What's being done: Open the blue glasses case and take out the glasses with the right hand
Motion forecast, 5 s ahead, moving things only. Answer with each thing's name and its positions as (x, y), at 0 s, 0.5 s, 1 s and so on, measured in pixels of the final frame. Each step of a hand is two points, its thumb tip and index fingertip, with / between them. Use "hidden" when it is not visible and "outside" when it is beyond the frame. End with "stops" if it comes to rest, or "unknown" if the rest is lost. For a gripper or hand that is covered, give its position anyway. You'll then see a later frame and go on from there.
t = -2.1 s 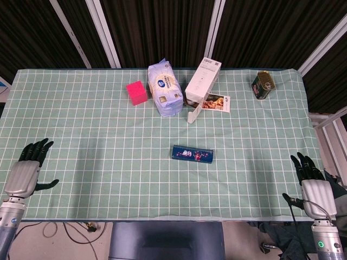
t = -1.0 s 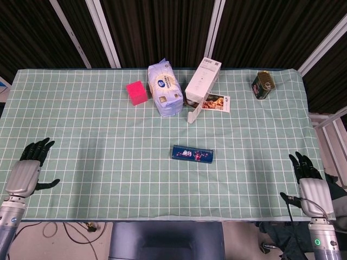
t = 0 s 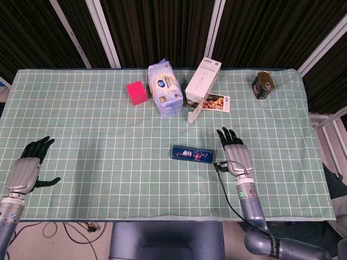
right hand: (214, 164)/(217, 130) (207, 163)/(209, 131) (203, 162)/(206, 131) (201, 160)/(204, 129) (192, 165)/(191, 142) (187, 164)/(184, 144) (184, 163)/(180, 145) (184, 163)/(179, 145) (184, 161)/(179, 145) (185, 159)/(181, 142) (186, 155)/(184, 138)

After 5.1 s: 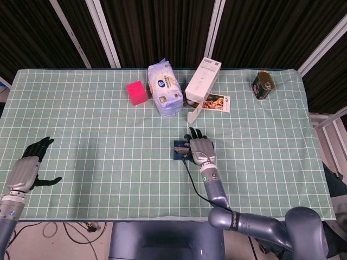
blue glasses case: (194, 150) (193, 145) (193, 145) (193, 145) (190, 148) (186, 157) (191, 165) (201, 168) (207, 166) (210, 164) (210, 164)
thin-framed glasses: (191, 153) (191, 153) (191, 153) (191, 153) (190, 157) (191, 162) (198, 162) (206, 161) (210, 158) stops
right hand: (186, 155)/(184, 137) (190, 143)/(187, 122) (189, 164)/(186, 136) (187, 170)/(184, 149) (184, 176)/(181, 158) (188, 184)/(186, 168) (206, 184)/(205, 171) (221, 177)/(219, 164) (225, 170)/(224, 158) (226, 164)/(226, 151) (223, 160)/(223, 145)

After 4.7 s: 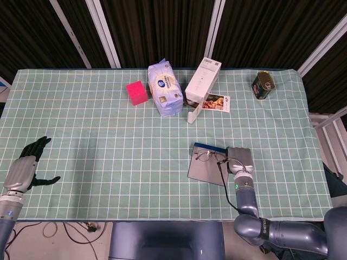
blue glasses case: (210, 164) (210, 164) (210, 164) (210, 164) (210, 164) (210, 164) (210, 164) (209, 165) (208, 164) (205, 162) (198, 162)
thin-framed glasses: (212, 156) (212, 156) (212, 156) (212, 156) (212, 156) (212, 156) (212, 156) (212, 157) (210, 156) (205, 154) (198, 155)
right hand: (226, 161)/(227, 148) (221, 159)/(221, 142) (220, 158)/(221, 139) (218, 155)/(219, 142) (216, 154)/(217, 143) (215, 153)/(216, 145) (216, 153)/(217, 145) (216, 153)/(217, 145) (214, 153)/(215, 145) (210, 151)/(209, 143) (204, 151)/(202, 143)

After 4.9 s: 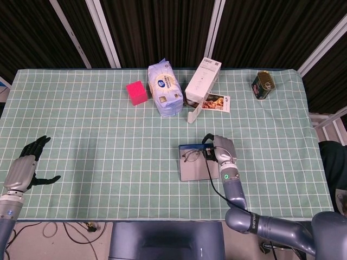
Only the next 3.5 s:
blue glasses case: (198, 162) (195, 163) (193, 161) (192, 156) (187, 152) (180, 153) (173, 149) (171, 143)
thin-framed glasses: (199, 154) (196, 160) (197, 163) (201, 165) (203, 165) (202, 170) stops
right hand: (205, 151)/(203, 142) (201, 152)/(199, 143) (199, 150)/(197, 142) (198, 145)/(195, 136) (193, 141)/(191, 133) (184, 141)/(182, 134) (176, 140)/(175, 124) (176, 145)/(177, 115)

